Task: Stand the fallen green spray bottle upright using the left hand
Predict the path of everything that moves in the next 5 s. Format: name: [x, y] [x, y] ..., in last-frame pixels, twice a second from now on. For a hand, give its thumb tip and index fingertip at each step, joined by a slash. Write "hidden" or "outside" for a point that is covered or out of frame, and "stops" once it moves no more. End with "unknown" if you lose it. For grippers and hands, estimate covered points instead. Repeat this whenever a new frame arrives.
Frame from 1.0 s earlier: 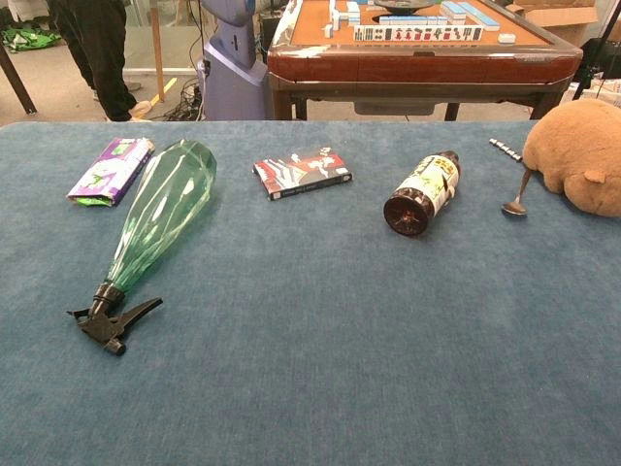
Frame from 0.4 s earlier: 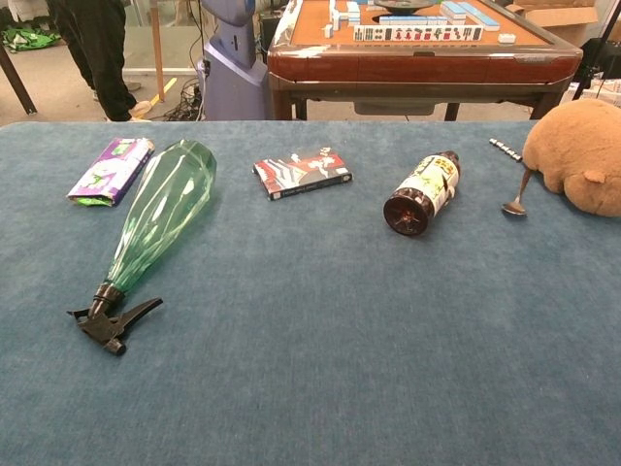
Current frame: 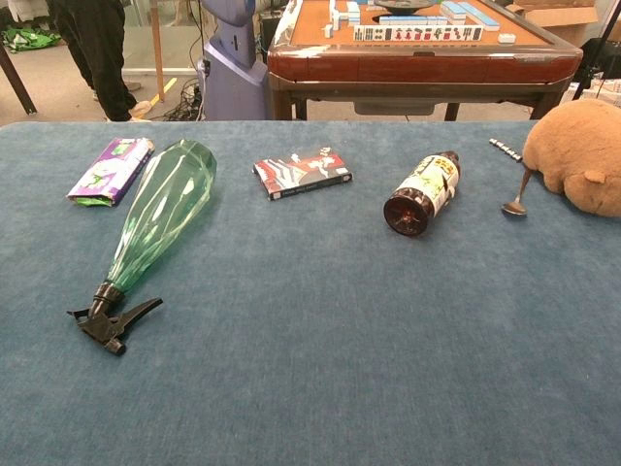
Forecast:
green spray bottle: [155, 231] [155, 231] [155, 231] [188, 240] [206, 249] [206, 249] [206, 249] [206, 249] [196, 248] [199, 231] [197, 181]
left five-fingered robot hand: outside [0, 249]/[25, 198] [55, 258]/[86, 211] [125, 285]/[151, 245] [149, 281]/[191, 236] [138, 259]/[212, 194] [166, 273]/[250, 239] [170, 275]/[250, 259] [163, 279]/[225, 266] [181, 274]/[224, 242] [200, 203]/[225, 154]

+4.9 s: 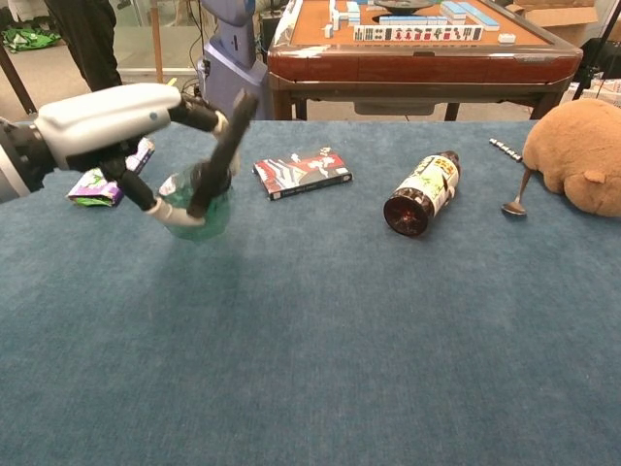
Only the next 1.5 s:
green spray bottle: [201, 188] [188, 159] [179, 158] [172, 158]
left five-fingered robot hand: [202, 221]/[234, 171] [194, 151]/[199, 109] [181, 147]/[194, 105] [169, 148]/[186, 89]

